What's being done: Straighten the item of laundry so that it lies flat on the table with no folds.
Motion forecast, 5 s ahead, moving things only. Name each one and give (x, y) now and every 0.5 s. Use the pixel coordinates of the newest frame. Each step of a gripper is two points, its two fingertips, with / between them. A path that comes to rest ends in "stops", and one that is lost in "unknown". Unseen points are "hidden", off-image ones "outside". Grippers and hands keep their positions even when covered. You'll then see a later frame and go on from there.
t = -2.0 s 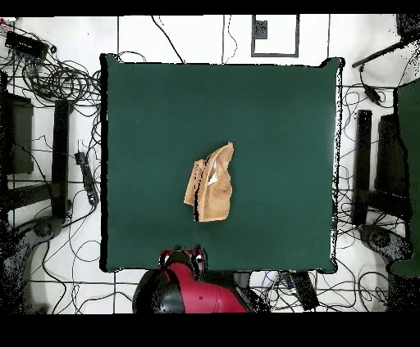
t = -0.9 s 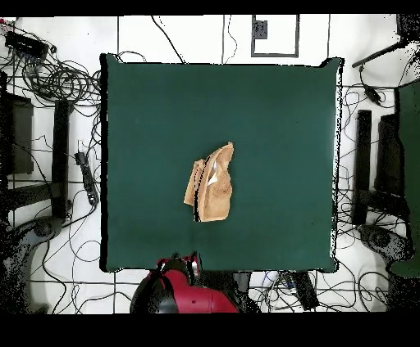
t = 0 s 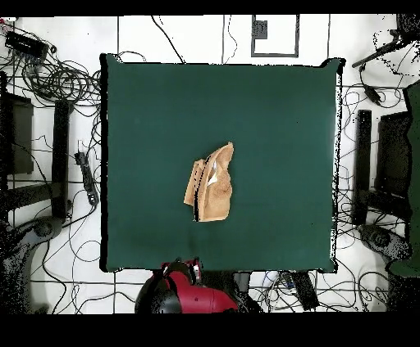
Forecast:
gripper: (183, 258)/(196, 258) (183, 255)/(197, 254) (179, 251)/(192, 251) (184, 240)/(197, 240) (189, 231)/(202, 231) (196, 235)/(208, 235) (195, 244)/(208, 244) (193, 242)/(205, 242) (193, 234)/(206, 234) (194, 226)/(206, 226) (194, 214)/(207, 214)

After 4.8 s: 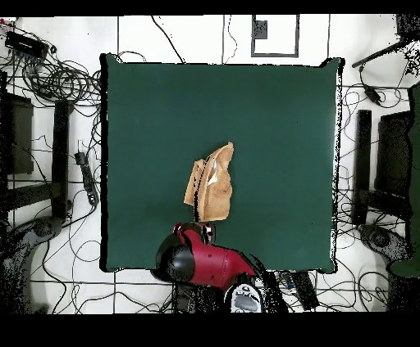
tan towel: (211, 185) (211, 185) (210, 185) (209, 186) (208, 186) (208, 186) (208, 187) (209, 190) (216, 191) (232, 201) (247, 212)
gripper: (194, 224)/(206, 224) (194, 212)/(207, 213) (185, 207)/(198, 208) (176, 210)/(189, 211) (182, 209)/(191, 210) (188, 209)/(188, 209) (191, 212)/(191, 212) (199, 220)/(199, 220) (226, 220)/(226, 220) (256, 229)/(256, 229) (277, 244)/(277, 244)

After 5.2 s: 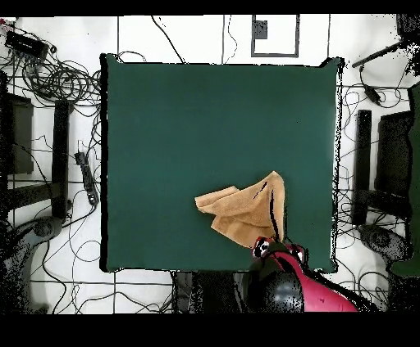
tan towel: (249, 213) (243, 209) stops
gripper: (279, 235)/(279, 235) (250, 222)/(255, 222) (237, 224)/(251, 224) (239, 222)/(252, 222) (237, 227)/(252, 225) (235, 224)/(250, 223) (216, 215)/(230, 213) (201, 212)/(214, 210) (200, 214)/(212, 213) stops

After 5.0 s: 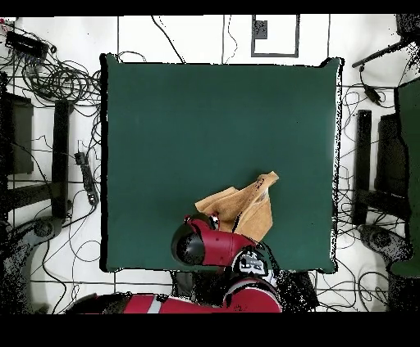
tan towel: (241, 209) (240, 209) (240, 209) (239, 209) (238, 209) (235, 209) (229, 208) (229, 204) (232, 201) (222, 202) (230, 198)
gripper: (201, 214)/(213, 213) (204, 213)/(211, 213) (208, 212)/(208, 212) (207, 212)/(207, 212) (205, 212)/(205, 212) (204, 215)/(204, 215) (193, 212)/(193, 212) (199, 197)/(199, 197) (201, 194)/(201, 194) (189, 206)/(189, 206) (213, 199)/(213, 199)

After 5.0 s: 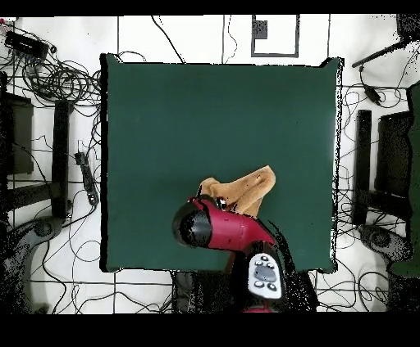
tan towel: (230, 198) (237, 198) (239, 198) (238, 197) (237, 196) (237, 196) (238, 193) (243, 189) (247, 188) stops
gripper: (215, 198)/(215, 198) (241, 196)/(241, 196) (241, 194)/(241, 194) (233, 183)/(233, 183) (219, 177)/(219, 177) (220, 174)/(220, 174) (224, 169)/(224, 169) (235, 159)/(235, 159) (246, 158)/(247, 158) (243, 162)/(255, 160) (241, 162)/(253, 159)

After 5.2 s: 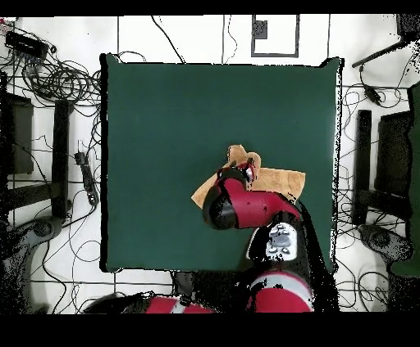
gripper: (239, 162)/(251, 159) (222, 162)/(234, 159) (227, 180)/(240, 180) (220, 204)/(232, 204) (201, 215)/(212, 214) stops

